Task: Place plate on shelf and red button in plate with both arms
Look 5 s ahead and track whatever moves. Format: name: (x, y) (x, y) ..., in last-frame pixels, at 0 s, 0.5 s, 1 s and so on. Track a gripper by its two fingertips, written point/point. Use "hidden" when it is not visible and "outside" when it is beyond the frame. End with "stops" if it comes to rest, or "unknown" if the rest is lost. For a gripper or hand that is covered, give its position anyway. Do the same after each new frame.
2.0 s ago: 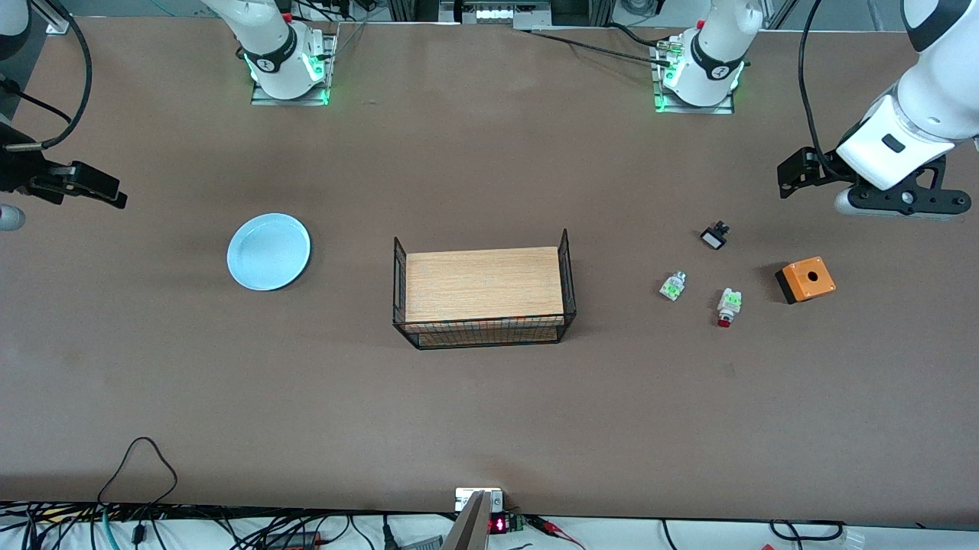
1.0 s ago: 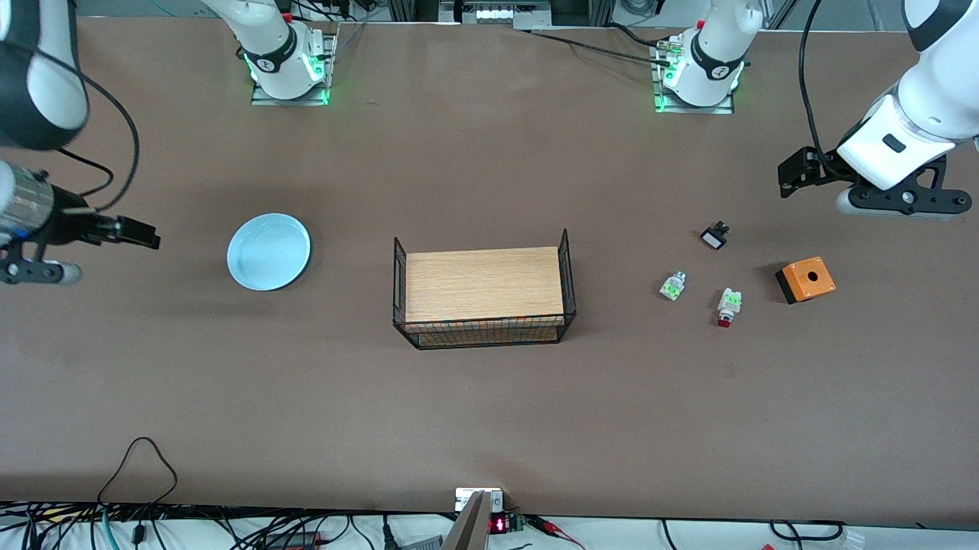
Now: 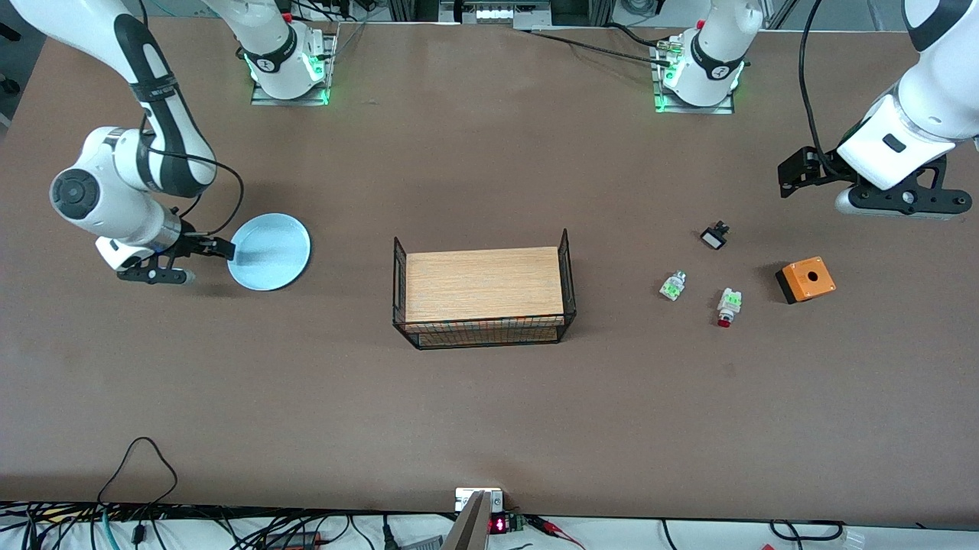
light blue plate: (269, 252) (269, 252) (269, 252) (268, 253) (268, 254) (262, 250) (254, 234) (318, 218) (399, 223) (465, 241) (471, 266)
robot's right gripper: (190, 252)/(230, 255) (202, 252)/(240, 253) (211, 254)/(239, 254) (225, 254)/(230, 254) (228, 253)/(229, 253) (217, 244)/(218, 244) (192, 216)/(194, 216) (259, 194)/(261, 194) (388, 163)/(390, 164) (432, 202)/(433, 203) (440, 225)/(441, 226)

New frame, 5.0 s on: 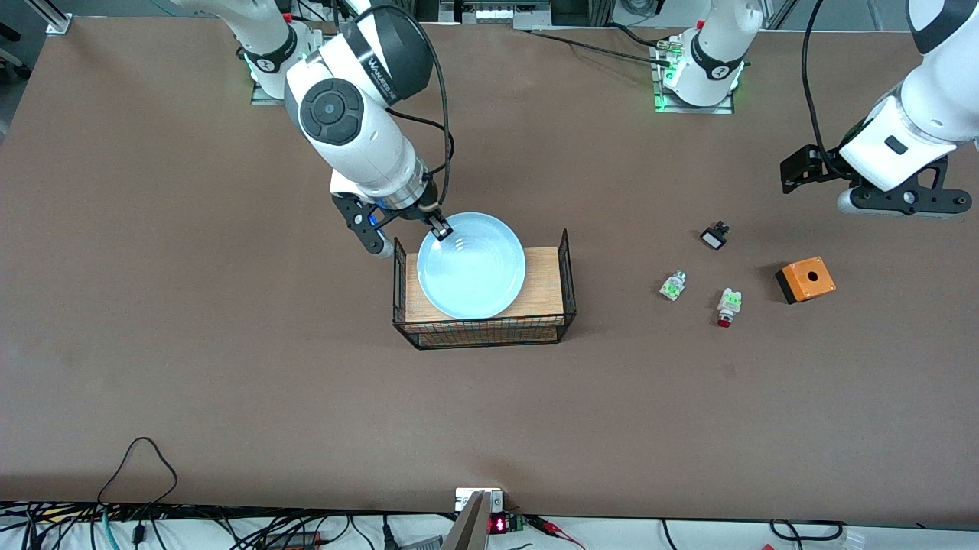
red button with white and green body: (730, 307) (730, 307) (730, 307) (730, 307) (730, 307) (730, 307) (730, 307) (734, 290) hidden (513, 236) (486, 256)
robot's left gripper: (786, 188)/(847, 191) (796, 198)/(856, 199) (761, 250)/(811, 254) (733, 298)/(776, 309) (720, 295)/(756, 310) (712, 296)/(741, 309) (720, 303)/(736, 310) (735, 281)/(754, 290) (625, 240)/(646, 250) (480, 206)/(501, 214) (478, 258)/(498, 264)
robot's right gripper: (440, 224)/(441, 226) (443, 234)/(443, 235) (434, 238)/(443, 251) (418, 231)/(443, 269) (341, 210)/(376, 244) (168, 236)/(218, 259) (56, 236)/(115, 240) (69, 228)/(127, 230) (74, 218)/(131, 220) stops

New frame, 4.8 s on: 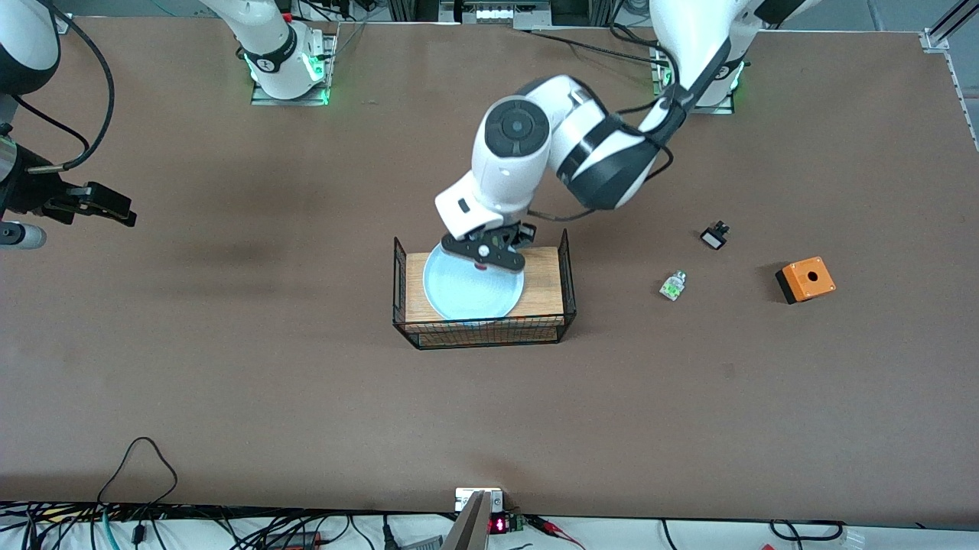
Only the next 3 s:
red button with white and green body: (485, 251) (487, 263) (489, 273) stops
robot's left gripper: (477, 241)/(498, 247) (476, 259)/(501, 265) (504, 257)/(554, 265) (616, 254)/(674, 254) (742, 248)/(805, 252) (812, 211)/(875, 215) (810, 202)/(871, 206)

